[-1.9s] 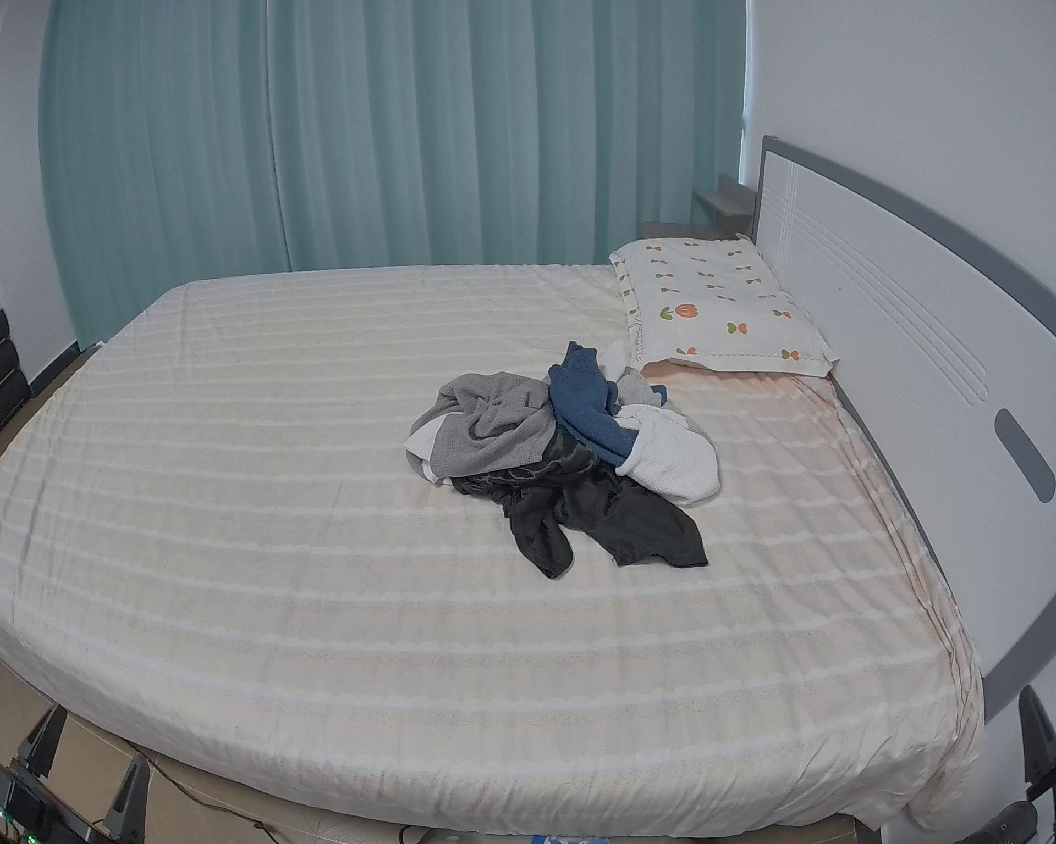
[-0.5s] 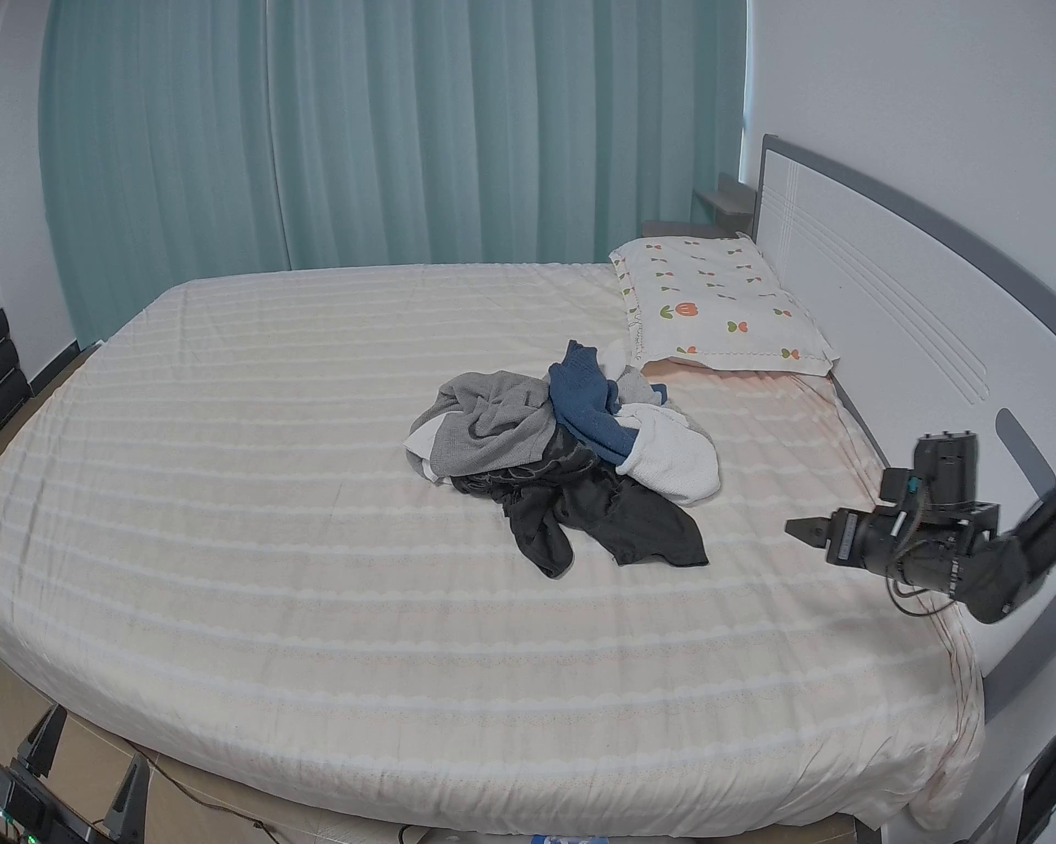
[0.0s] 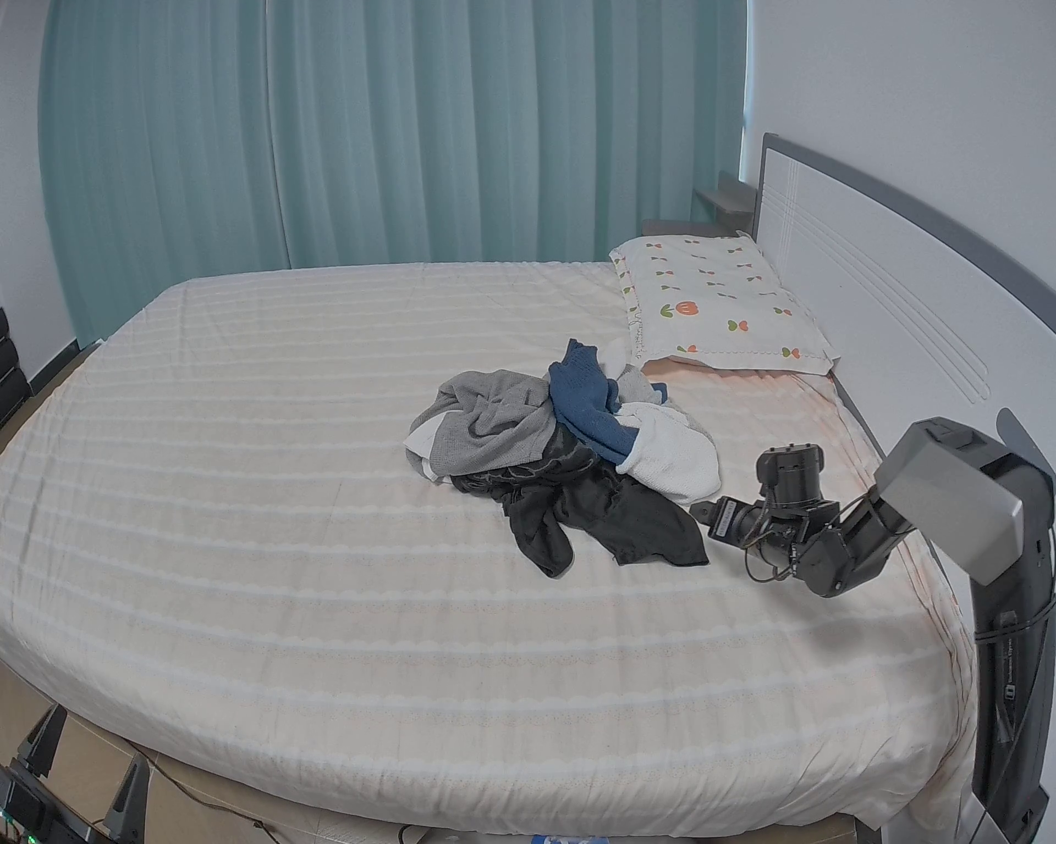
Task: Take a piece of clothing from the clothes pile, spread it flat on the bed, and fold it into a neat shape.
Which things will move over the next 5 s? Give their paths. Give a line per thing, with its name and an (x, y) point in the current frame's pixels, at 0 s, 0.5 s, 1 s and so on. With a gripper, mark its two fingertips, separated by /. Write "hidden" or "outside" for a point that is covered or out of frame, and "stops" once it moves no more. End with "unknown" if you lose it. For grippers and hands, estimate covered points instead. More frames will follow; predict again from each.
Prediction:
black T-shirt: (594, 511) (594, 511) (594, 511) (594, 512) (597, 518) (611, 531) (615, 533) (619, 534) stops
robot's left gripper: (62, 707)/(139, 755) (62, 707)/(139, 755) (62, 707)/(139, 755) (62, 707)/(139, 755) (59, 703)/(137, 754) (14, 589)/(82, 643) (171, 534)/(252, 556) (369, 562)/(454, 560) (506, 581)/(578, 563) (506, 582)/(575, 563) (510, 552)/(514, 550)
robot's right gripper: (697, 502)/(754, 523) (655, 519)/(712, 539) (623, 526)/(681, 541) (657, 523)/(661, 525) (689, 565)/(693, 568) (721, 575)/(724, 579) (732, 577)/(735, 581) (739, 583)/(742, 587) (744, 589)/(747, 593) (745, 588)/(748, 592) (749, 569)/(751, 573)

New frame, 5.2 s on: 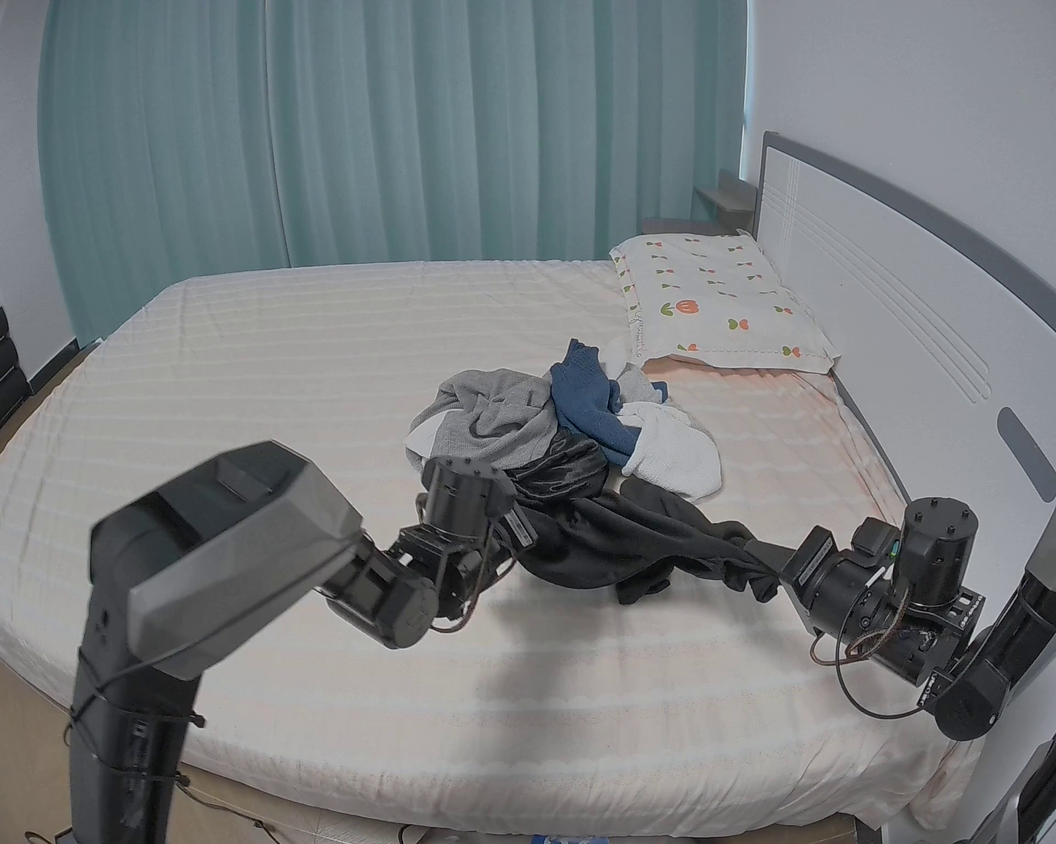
black T-shirt: (624, 537) (610, 499) (586, 537) (574, 550) (566, 554) (565, 552) (567, 552) (569, 552) (569, 559) (558, 556) (552, 549)
robot's left gripper: (498, 525)/(503, 522) (405, 419)/(410, 414) (351, 484)/(355, 479) (335, 521)/(338, 516) (334, 526)/(337, 522) (333, 526)/(335, 521) (346, 542)/(348, 537) (347, 546)/(350, 541) (342, 538)/(344, 533) (318, 512)/(321, 507) (292, 520)/(296, 515)
robot's right gripper: (753, 539)/(755, 543) (799, 357)/(801, 361) (790, 428)/(791, 432) (794, 448)/(796, 452) (785, 463)/(787, 466) (783, 464)/(785, 467) (786, 459)/(788, 463) (786, 458)/(788, 462) (791, 455)/(793, 459) (786, 442)/(788, 446) (789, 435)/(792, 439)

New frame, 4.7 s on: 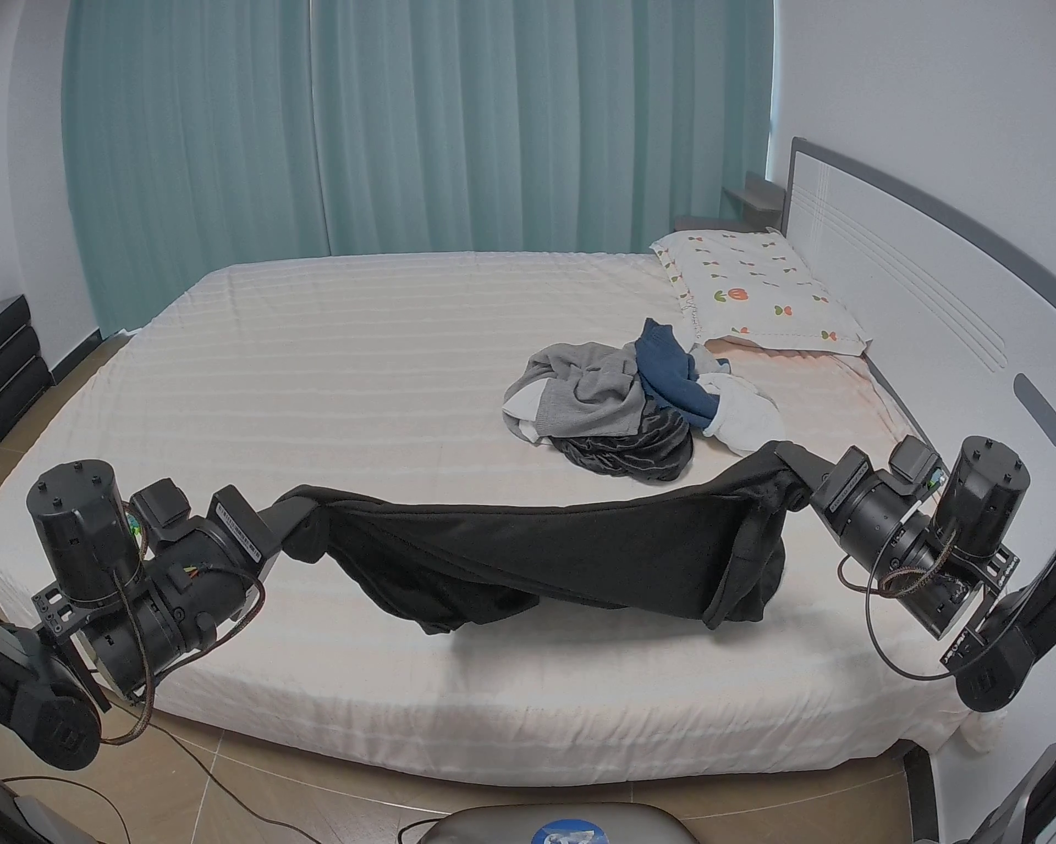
black T-shirt: (558, 551) (548, 547) (545, 543) (542, 546) (552, 566) (551, 542) (551, 507) (584, 499) (597, 478) (594, 474) (592, 505)
robot's left gripper: (307, 504)/(310, 499) (271, 502)/(275, 497) (252, 488)/(256, 484) (240, 478)/(244, 474) (260, 498)/(265, 494) (264, 491)/(268, 488) (236, 444)/(240, 439) (212, 375)/(216, 370) (275, 389)/(279, 384) (304, 376)/(308, 371) (331, 395)/(335, 390)
robot's right gripper: (787, 440)/(789, 444) (792, 427)/(794, 431) (795, 406)/(797, 411) (797, 399)/(799, 404) (797, 416)/(800, 420) (809, 413)/(812, 416) (904, 315)/(905, 319) (968, 118)/(969, 125) (858, 139)/(861, 144) (816, 143)/(819, 148) (782, 162)/(785, 166)

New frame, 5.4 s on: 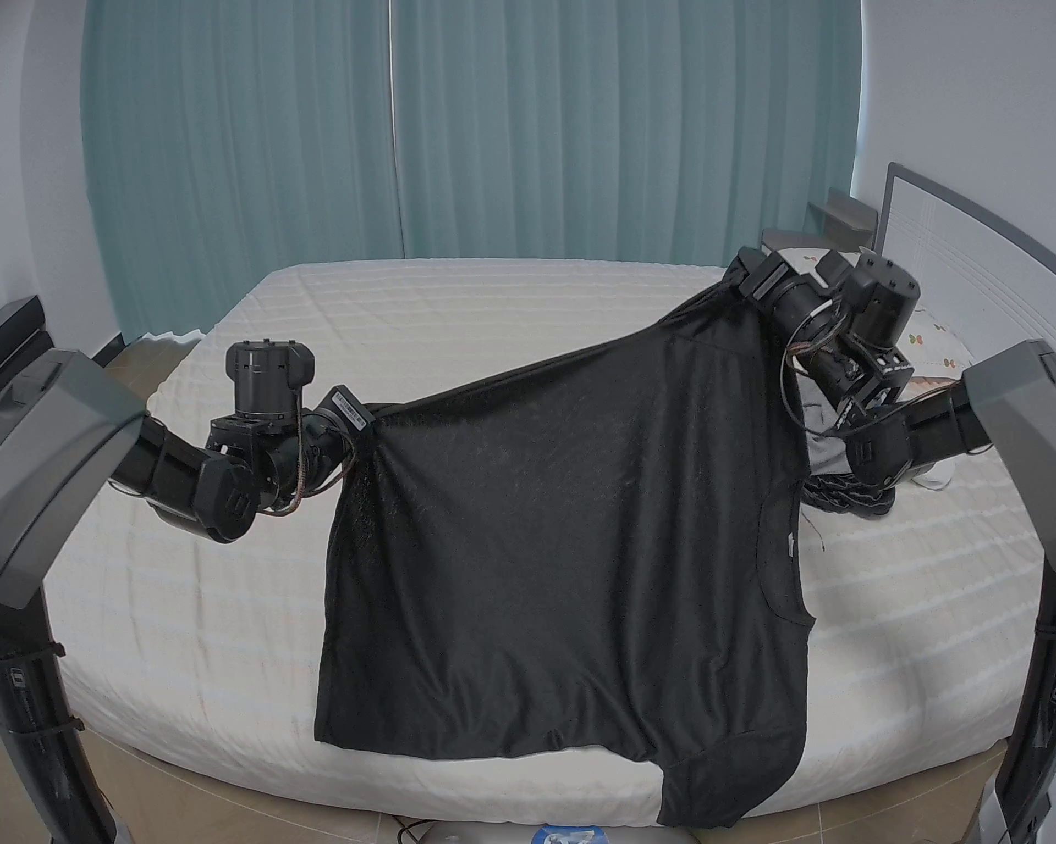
black T-shirt: (582, 559) (574, 610) (573, 636) (572, 629) (571, 622) (571, 613) (569, 597) (568, 584) (568, 584) (566, 585) (559, 591)
robot's left gripper: (356, 427)/(360, 423) (383, 473)/(391, 463) (356, 542)/(400, 492) (345, 561)/(390, 508) (332, 621)/(374, 567) (328, 665)/(369, 613) (323, 674)/(369, 629) (323, 672)/(374, 633) (331, 669)/(378, 638) (326, 667)/(330, 665) (281, 671)/(285, 670)
robot's right gripper: (752, 248)/(755, 251) (709, 359)/(743, 383) (709, 442)/(757, 472) (745, 482)/(792, 515) (773, 554)/(812, 594) (773, 614)/(809, 653) (769, 623)/(805, 662) (766, 626)/(802, 665) (764, 629)/(801, 666) (765, 635)/(804, 669) (763, 638)/(803, 671)

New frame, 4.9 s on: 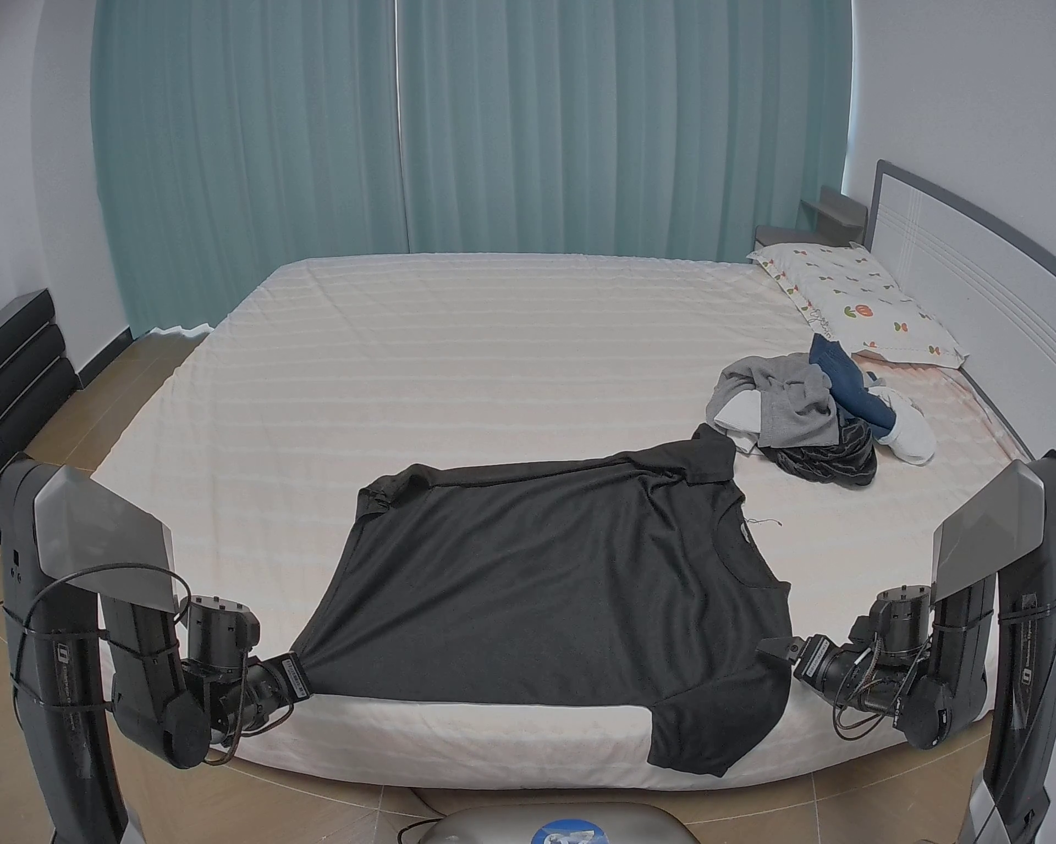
black T-shirt: (559, 590) (559, 594) (559, 598) (559, 602) (559, 603) (559, 604) (564, 615) (571, 631) (578, 648) stops
robot's left gripper: (290, 671)/(294, 669) (278, 679)/(282, 678) (278, 682)/(282, 681) (284, 694)/(288, 693) (267, 696)/(323, 681) (271, 657)/(325, 623) (273, 647)/(324, 609) (289, 657)/(341, 620) (306, 625)/(355, 582) (344, 573)/(396, 530) (362, 546)/(420, 515)
robot's right gripper: (763, 639)/(804, 671) (745, 644)/(787, 674) (783, 683)/(786, 684) (806, 691)/(809, 691) (780, 670)/(827, 690) (784, 604)/(806, 655) (782, 593)/(804, 645) (781, 593)/(803, 645) (771, 601)/(795, 651) (767, 607)/(791, 656) (760, 617)/(787, 664)

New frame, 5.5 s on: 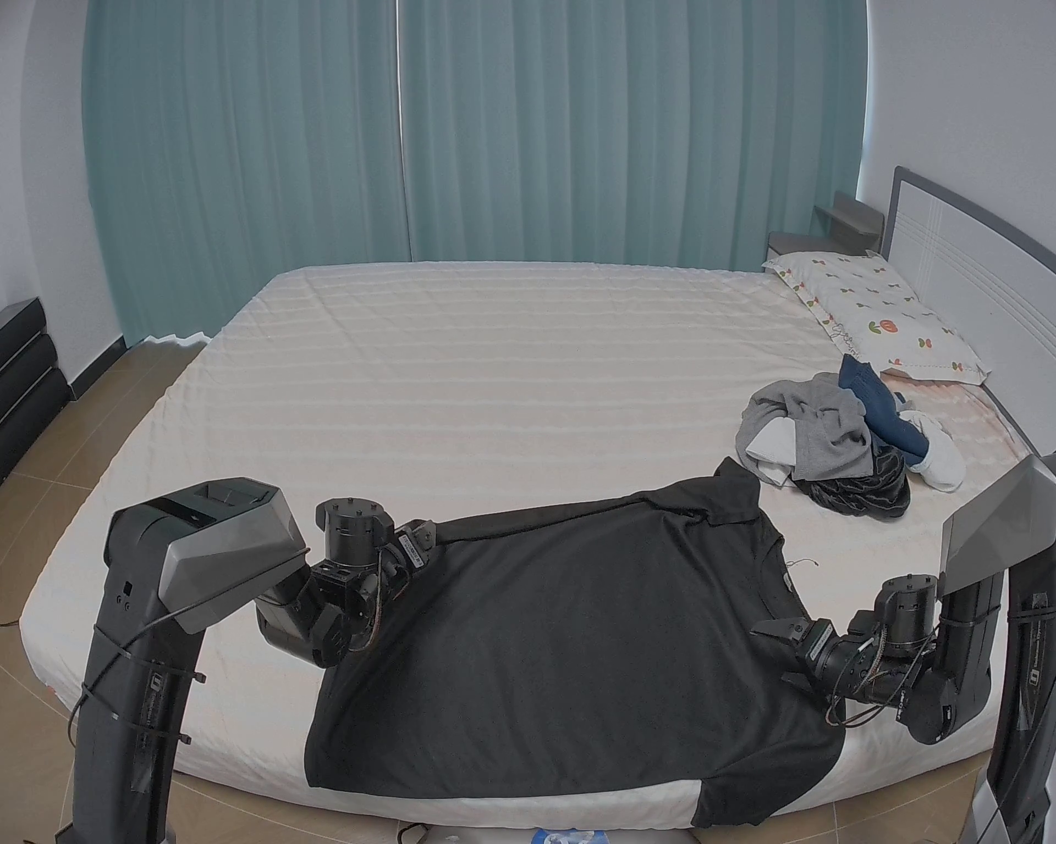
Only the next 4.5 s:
robot's left gripper: (371, 553)/(428, 524) (371, 510)/(374, 508) (354, 508)/(357, 506) (323, 524)/(365, 483) (323, 528)/(358, 481) (341, 550)/(369, 495) stops
robot's right gripper: (758, 622)/(786, 668) (758, 622)/(786, 668) (757, 622)/(785, 669) (757, 622)/(785, 669) (758, 621)/(785, 668) (763, 559)/(790, 608) (741, 489)/(776, 538) (711, 474)/(749, 518) (703, 456)/(739, 499) (718, 386)/(748, 428)

